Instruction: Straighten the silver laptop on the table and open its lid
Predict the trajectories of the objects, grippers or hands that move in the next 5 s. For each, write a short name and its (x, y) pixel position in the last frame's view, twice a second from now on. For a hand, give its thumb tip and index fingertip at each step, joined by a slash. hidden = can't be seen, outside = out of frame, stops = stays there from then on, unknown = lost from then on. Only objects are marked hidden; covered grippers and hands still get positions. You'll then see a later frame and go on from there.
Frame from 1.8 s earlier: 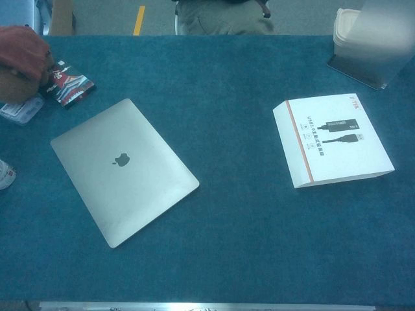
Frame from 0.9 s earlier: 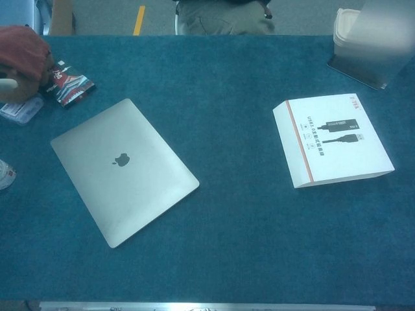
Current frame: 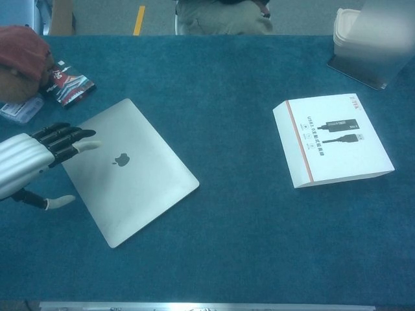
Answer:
silver laptop: (123, 169) (123, 169) (123, 169) (123, 169) (123, 169) (123, 169) (125, 169) (129, 167) (136, 163) (144, 157) (151, 153)
left robot hand: (74, 198)/(101, 144) (78, 200)/(103, 148) (82, 203)/(104, 151) (78, 202)/(104, 154) (68, 200)/(106, 158) (73, 204)/(115, 161) (84, 207)/(123, 164) (97, 209)/(134, 164) (111, 206)/(147, 160) (125, 200)/(161, 155) (142, 196)/(174, 148)

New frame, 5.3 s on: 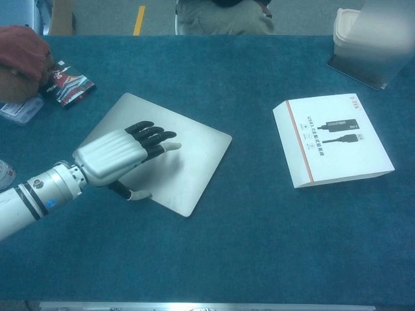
silver laptop: (154, 151) (154, 151) (154, 151) (154, 151) (154, 151) (153, 151) (152, 153) (149, 156) (143, 162) stops
left robot hand: (150, 194)/(181, 146) (164, 172)/(185, 125) (165, 115)/(167, 101) (161, 96)/(159, 91) (155, 95)/(150, 93) (147, 98)/(142, 96) (139, 101)/(134, 99) (131, 106)/(127, 103) (119, 114)/(113, 112) (101, 117)/(101, 108) (75, 159)/(102, 106)

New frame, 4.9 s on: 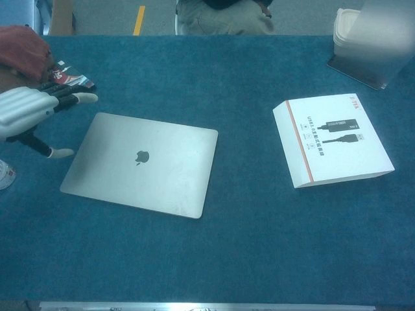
silver laptop: (142, 163) (142, 163) (142, 163) (142, 163) (142, 163) (142, 163) (144, 161) (147, 157) (150, 154) stops
left robot hand: (73, 152)/(97, 98) (85, 205)/(131, 157) (116, 214)/(160, 169) (138, 217)/(177, 169) (147, 214)/(185, 168) (155, 214)/(191, 166) (160, 211)/(194, 163) (169, 203)/(202, 155) (174, 196)/(206, 146) (148, 181)/(181, 128) (51, 126)/(65, 55)

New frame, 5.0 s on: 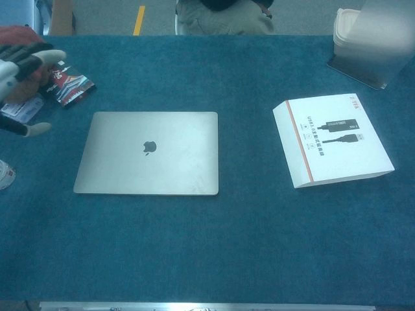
silver laptop: (150, 154) (150, 154) (150, 154) (150, 154) (150, 154) (150, 154) (150, 154) (150, 154) (150, 154) (149, 149) (149, 143)
right robot hand: outside outside (326, 154)/(296, 61) (252, 174)/(208, 93) (208, 192)/(162, 124) (179, 201)/(134, 143) (162, 200)/(119, 147) (153, 200)/(111, 146) (150, 201)/(107, 150) (145, 191)/(110, 150) (145, 178)/(110, 143)

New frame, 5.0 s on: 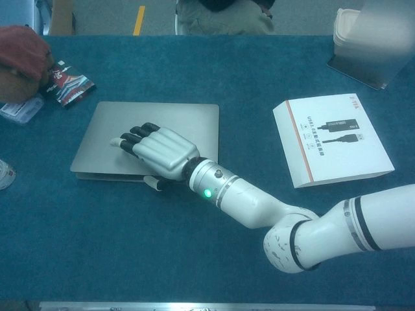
silver laptop: (149, 143) (148, 135) (147, 134) (147, 132) (148, 132) (148, 132) (148, 129) (148, 116) (149, 99) (151, 89) (152, 86)
left robot hand: outside outside outside (31, 205)/(59, 148) (64, 204)/(92, 151) (78, 211)/(106, 161) (76, 213)/(106, 162) (76, 214)/(106, 164) (77, 215)/(106, 164) (77, 216)/(106, 165) (75, 214)/(103, 163)
right robot hand: (145, 178)/(110, 143) (141, 157)/(105, 120) (138, 145)/(100, 105) (138, 133)/(100, 92) (140, 131)/(102, 89) (142, 127)/(104, 86) (152, 109)/(117, 66) (168, 75)/(137, 29) (184, 47)/(158, 3) (205, 25)/(180, 0) (219, 9)/(193, 0)
human hand: outside outside outside (294, 2)/(290, 9) (289, 5)/(287, 13) (289, 5)/(286, 14) (288, 4)/(285, 15) (289, 3)/(285, 18) (290, 3)/(285, 18) (290, 5)/(285, 17) outside

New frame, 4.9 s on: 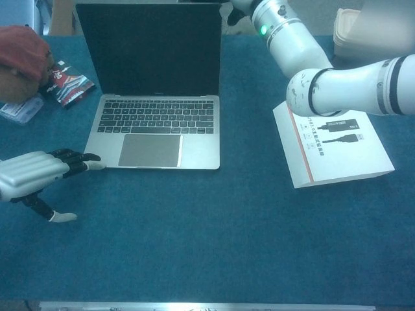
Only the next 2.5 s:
left robot hand: (77, 216)/(105, 166) (57, 198)/(82, 143) (6, 161)/(29, 98) outside outside outside
right robot hand: (222, 12)/(195, 0) (227, 1)/(208, 0) (307, 2)/(289, 0) outside outside outside

